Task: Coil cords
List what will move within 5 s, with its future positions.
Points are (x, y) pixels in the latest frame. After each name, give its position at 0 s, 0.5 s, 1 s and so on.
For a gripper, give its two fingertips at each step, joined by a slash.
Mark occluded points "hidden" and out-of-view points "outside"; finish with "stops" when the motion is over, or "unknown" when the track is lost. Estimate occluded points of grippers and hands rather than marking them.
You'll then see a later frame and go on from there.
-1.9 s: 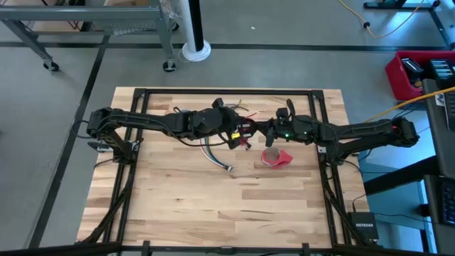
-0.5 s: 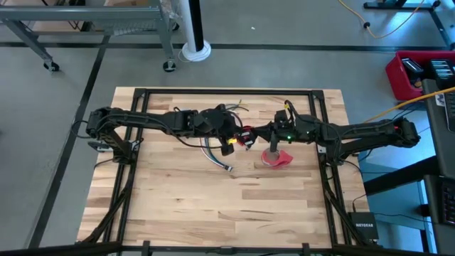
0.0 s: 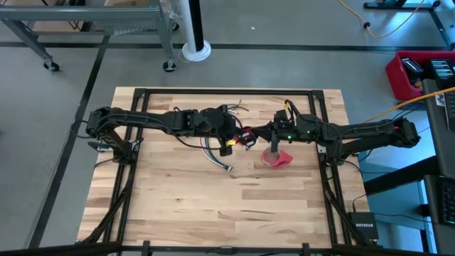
black wire spool: (246, 137) (246, 136) (237, 150) (227, 155) (226, 155) (225, 155) (223, 154) stops
red wire: (243, 136) (242, 135) (238, 142) (232, 153) (227, 151) (224, 150) (222, 148) stops
robot's left gripper: (243, 133)/(243, 133) (241, 128)/(241, 128) (241, 130)/(241, 130) (240, 131)/(240, 131) (224, 135)/(224, 135) (217, 123)/(217, 123) (208, 126)/(208, 126) (214, 117)/(214, 117) (216, 109)/(217, 110) (219, 114)/(219, 114) (218, 112)/(219, 116)
robot's right gripper: (251, 131)/(251, 130) (251, 130)/(251, 130) (251, 133)/(251, 132) (251, 134)/(251, 133) (249, 140)/(249, 140) (239, 159)/(240, 159) (242, 149)/(243, 149) (239, 150)/(239, 150) (229, 147)/(230, 147) (230, 132)/(231, 132) (228, 126)/(231, 125)

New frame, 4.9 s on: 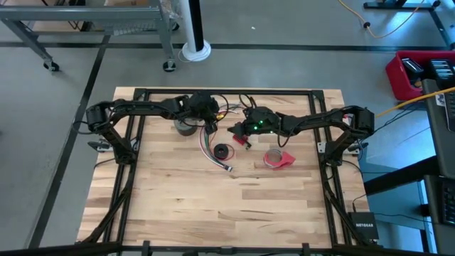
robot's left gripper: (218, 113)/(219, 116) (217, 114)/(218, 117) (207, 133)/(208, 135) (211, 149)/(212, 151) (212, 149)/(214, 152) (178, 133)/(181, 136) (190, 145)/(192, 146) (200, 152)/(202, 152) (214, 155)/(216, 154) stops
robot's right gripper: (227, 129)/(230, 129) (231, 120)/(233, 120) (234, 127)/(237, 128) (233, 126)/(236, 127) (235, 130)/(238, 131) (235, 134)/(238, 134) (233, 132)/(236, 132) (231, 128)/(233, 128) stops

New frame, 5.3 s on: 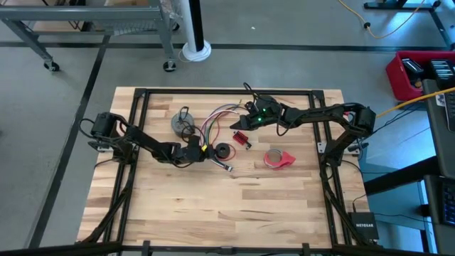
black wire spool: (223, 151) (223, 150) (224, 150) (225, 151) (225, 151) (229, 144) (224, 134) (217, 124) stops
red wire: (223, 146) (223, 146) (223, 146) (224, 146) (224, 146) (226, 144) (225, 137) (224, 130) (221, 125) stops
robot's left gripper: (215, 151)/(217, 151) (216, 149)/(219, 149) (219, 148)/(219, 148) (222, 151)/(222, 151) (223, 150)/(223, 150) (227, 142)/(227, 142) (226, 137)/(226, 137) (213, 125)/(213, 125) (209, 121)/(209, 121) (210, 125)/(210, 125) (210, 125)/(210, 125)
robot's right gripper: (230, 127)/(232, 128) (229, 126)/(231, 126) (229, 126)/(231, 126) (230, 129)/(233, 129) (235, 135)/(238, 135) (235, 135)/(238, 135) (240, 123)/(242, 123) (244, 121)/(246, 121) (242, 133)/(244, 130) (233, 135)/(235, 132) (229, 136)/(231, 133)

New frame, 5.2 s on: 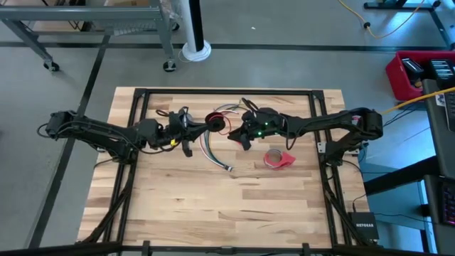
black wire spool: (215, 122) (215, 122) (215, 123) (216, 129) (220, 134) (218, 134) (216, 134) (214, 134) (211, 134) (208, 134) (208, 129)
red wire: (221, 124) (221, 124) (222, 127) (218, 129) (221, 129) (219, 129) (216, 128) (214, 127) stops
robot's left gripper: (209, 125)/(209, 125) (209, 125)/(209, 125) (209, 126)/(209, 126) (209, 131)/(209, 131) (211, 135)/(211, 135) (216, 134)/(216, 134) (213, 133)/(213, 133) (210, 138)/(210, 138) (210, 139)/(210, 139) (204, 135)/(204, 135) (204, 130)/(204, 130)
robot's right gripper: (228, 137)/(229, 134) (226, 132)/(227, 129) (225, 135)/(225, 134) (220, 136)/(220, 136) (216, 133)/(216, 133) (214, 137)/(214, 136) (215, 136)/(215, 136) (215, 136)/(215, 135) (216, 131)/(216, 130) (216, 132)/(216, 131) (216, 136)/(216, 135)

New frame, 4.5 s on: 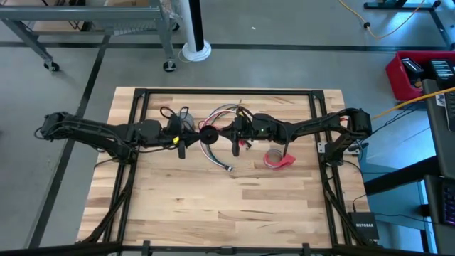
black wire spool: (208, 134) (208, 129) (209, 132) (208, 128) (203, 124) (191, 116) (180, 108) (180, 108) (181, 110) stops
red wire: (210, 128) (210, 128) (211, 128) (210, 129) (210, 128) (207, 125) (204, 126) (204, 125) (203, 124) (203, 124) (201, 129)
robot's left gripper: (204, 135)/(204, 135) (204, 130)/(204, 130) (206, 133)/(206, 133) (205, 129)/(205, 129) (202, 128)/(202, 128) (188, 123)/(188, 123) (174, 112)/(174, 112) (174, 114)/(174, 114) (175, 115)/(175, 115) stops
robot's right gripper: (216, 132)/(216, 131) (216, 136)/(216, 135) (216, 137)/(216, 137) (216, 141)/(216, 140) (217, 135)/(217, 134) (216, 134)/(217, 133) (216, 143)/(216, 142) (214, 140)/(214, 139) (209, 141)/(209, 140) (207, 130)/(207, 129) (204, 134)/(205, 133)

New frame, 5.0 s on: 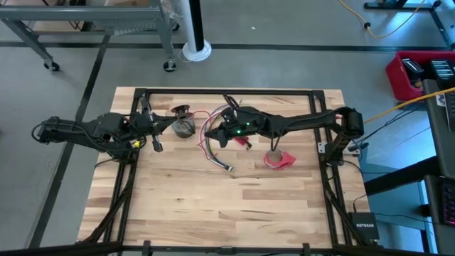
black wire spool: (182, 113) (182, 113) (182, 113) (183, 116) (196, 139) (211, 152) (215, 158) (214, 160) (214, 157) (214, 153) (214, 150)
red wire: (201, 129) (200, 129) (198, 126) (201, 127) (197, 161) (199, 170) stops
robot's left gripper: (176, 117)/(176, 117) (176, 117)/(176, 117) (176, 118)/(176, 118) (175, 117)/(175, 117) (191, 140)/(191, 140) (209, 156)/(209, 156) (209, 159)/(209, 159) (209, 160)/(209, 160) (209, 159)/(209, 159) (209, 155)/(209, 155) (210, 151)/(210, 151)
robot's right gripper: (204, 134)/(205, 133) (204, 119)/(208, 118) (203, 118)/(207, 117) (218, 120)/(220, 117) (246, 139)/(249, 135) (236, 158)/(239, 153) (237, 164)/(239, 159) (226, 152)/(228, 147) (221, 156)/(223, 151) (243, 144)/(246, 139) (280, 133)/(283, 128)

